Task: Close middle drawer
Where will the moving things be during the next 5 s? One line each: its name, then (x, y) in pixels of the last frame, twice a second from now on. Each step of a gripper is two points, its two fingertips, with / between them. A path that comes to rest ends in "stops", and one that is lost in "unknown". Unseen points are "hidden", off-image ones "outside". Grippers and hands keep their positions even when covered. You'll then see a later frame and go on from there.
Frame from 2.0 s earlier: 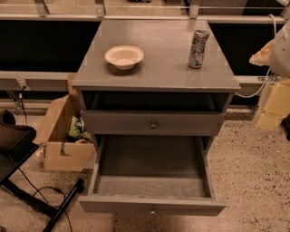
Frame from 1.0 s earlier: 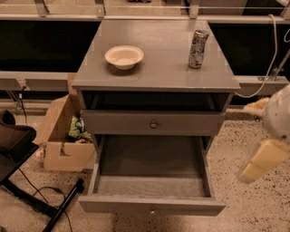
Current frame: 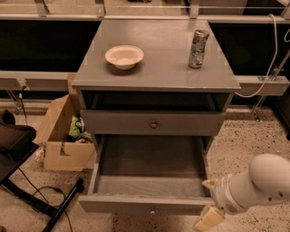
gray wooden drawer with knob: (152, 172) (152, 172) (152, 172) (152, 172) (152, 172) (152, 172) (152, 172) (152, 170) (152, 166) (152, 159) (152, 149)
robot gripper with yellow fingers: (203, 183)/(195, 228) (194, 202)/(192, 221) (187, 211)/(186, 219) (181, 213)/(180, 220) (174, 216)/(173, 221) (169, 222)/(167, 226) (163, 227)/(162, 230) (157, 224)/(156, 227) (154, 217)/(153, 221) (152, 215)/(151, 219) (148, 205)/(148, 209)

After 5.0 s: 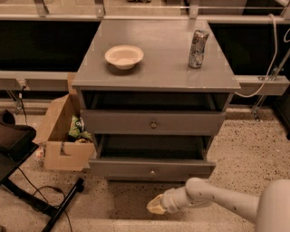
gray wooden drawer with knob: (152, 149) (152, 144) (152, 142) (152, 142) (152, 140) stops
robot gripper with yellow fingers: (148, 205)/(148, 209) (144, 192)/(143, 196) (142, 185)/(142, 189) (149, 173)/(148, 176) (153, 164)/(153, 166) (156, 161)/(156, 164) (156, 161)/(155, 164) (157, 161)/(153, 167) (157, 160)/(151, 170) stops

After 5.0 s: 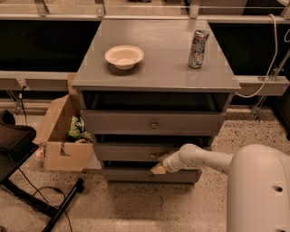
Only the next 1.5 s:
robot gripper with yellow fingers: (158, 159)/(151, 171) (158, 163)/(157, 166) (162, 152)/(160, 155) (163, 145)/(162, 149)

